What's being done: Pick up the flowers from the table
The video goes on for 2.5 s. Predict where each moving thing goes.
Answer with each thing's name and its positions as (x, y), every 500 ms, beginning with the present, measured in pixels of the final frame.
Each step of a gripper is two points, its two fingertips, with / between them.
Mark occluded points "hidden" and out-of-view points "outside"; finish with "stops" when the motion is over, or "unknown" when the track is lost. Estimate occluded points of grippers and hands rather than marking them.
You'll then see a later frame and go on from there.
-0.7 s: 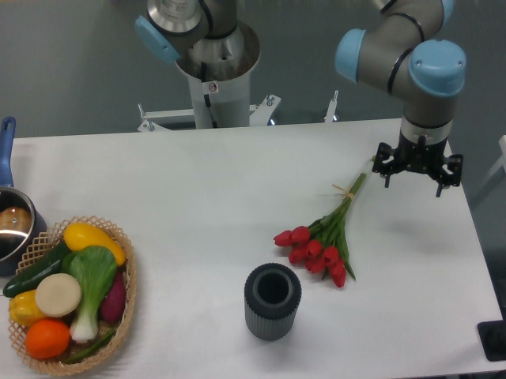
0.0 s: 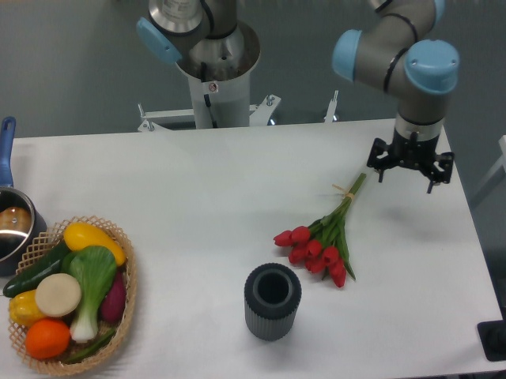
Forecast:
bouquet of red tulips: (325, 233) (325, 233) (325, 233) (326, 234) (337, 235) (368, 235)
gripper: (431, 190)/(386, 180) (393, 197)/(352, 185) (354, 225)/(317, 207) (332, 232)/(313, 222) (339, 229)/(339, 229) (379, 224)/(379, 224)

